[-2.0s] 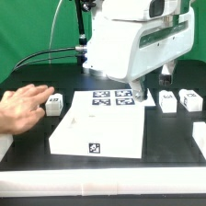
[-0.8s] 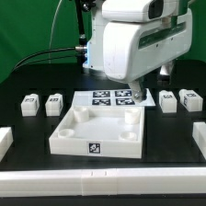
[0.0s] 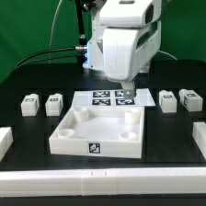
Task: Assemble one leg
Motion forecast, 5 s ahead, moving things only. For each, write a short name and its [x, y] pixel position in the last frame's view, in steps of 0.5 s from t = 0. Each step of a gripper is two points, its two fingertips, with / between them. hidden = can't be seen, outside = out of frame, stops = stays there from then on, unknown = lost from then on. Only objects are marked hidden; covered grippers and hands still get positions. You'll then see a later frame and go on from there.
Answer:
white square tabletop: [100, 131] [100, 131] [100, 131] [100, 131] [100, 131] [100, 131] [98, 132] [98, 132] [105, 134] [131, 142] [147, 145]
gripper: [132, 97]/[142, 84] [127, 97]/[131, 85] [119, 100]/[121, 86] [105, 106]/[109, 91] [104, 117]/[109, 101] [105, 117]/[109, 103] [107, 111]/[107, 109] [107, 111]/[107, 109] [112, 113]/[112, 111] [130, 118]/[131, 117] [144, 122]/[144, 120]

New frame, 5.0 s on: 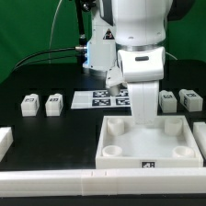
white square tabletop: [147, 145] [149, 147] [154, 149] [156, 150] stops
gripper: [144, 122]/[144, 120] [145, 122]/[145, 120] [149, 126]/[148, 124] [149, 126]/[148, 124] [151, 133]/[146, 118] [153, 134]/[148, 117] [148, 120]/[146, 105] [141, 115]/[144, 101] [136, 113]/[158, 102] [143, 109]/[173, 103] [169, 104]/[197, 97]

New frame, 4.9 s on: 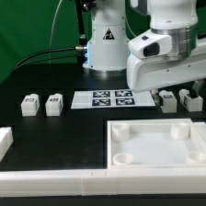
white table leg: [191, 100] [191, 100] [191, 100] [191, 100] [191, 100] [191, 100] [191, 100] [191, 100] [191, 100] [192, 99] [193, 96]
gripper: [163, 105]/[191, 98] [185, 100]/outside [182, 97]/outside [184, 94]/outside [187, 100]/outside [185, 105]/outside [184, 106]/outside [182, 105]/outside [185, 104]/[203, 100] [188, 103]/[200, 100] [190, 95]/[202, 93]

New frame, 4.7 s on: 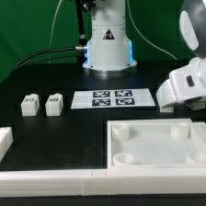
white table leg: [193, 99] [193, 94] [194, 90] [195, 85] [187, 83] [181, 80] [184, 82] [199, 90] [198, 97] [199, 117] [196, 121]
gripper: [189, 102]/[200, 99] [189, 88]/[201, 85] [191, 83]/[204, 80] [190, 86]/[203, 84] [178, 82]/[192, 80] [174, 80]/[189, 77] [177, 84]/[192, 81] [192, 89]/outside [193, 91]/outside [195, 113]/outside [189, 119]/outside

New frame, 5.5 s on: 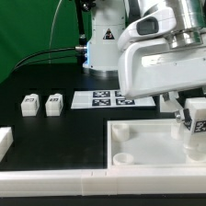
white table leg: [196, 124] [198, 129] [199, 134] [198, 136] [196, 136] [196, 136] [196, 136] [196, 136] [196, 136] [195, 136] [194, 136]
gripper: [188, 121]/[204, 118] [193, 122]/outside [192, 132]/outside [192, 133]/outside [186, 133]/outside [177, 133]/outside [179, 124]/outside [187, 124]/outside [188, 128]/outside [178, 131]/outside [180, 133]/outside

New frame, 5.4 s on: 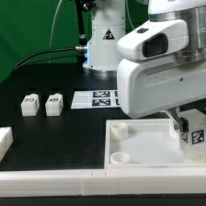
white table leg: [193, 136] [195, 136] [194, 137] [196, 138] [197, 138] stops
gripper: [187, 131]/[204, 125] [187, 130]/outside [184, 129]/[204, 131] [185, 127]/[199, 133] [187, 125]/[201, 135] [184, 124]/outside [184, 130]/outside [181, 137]/outside [192, 135]/outside [190, 135]/outside [189, 134]/outside

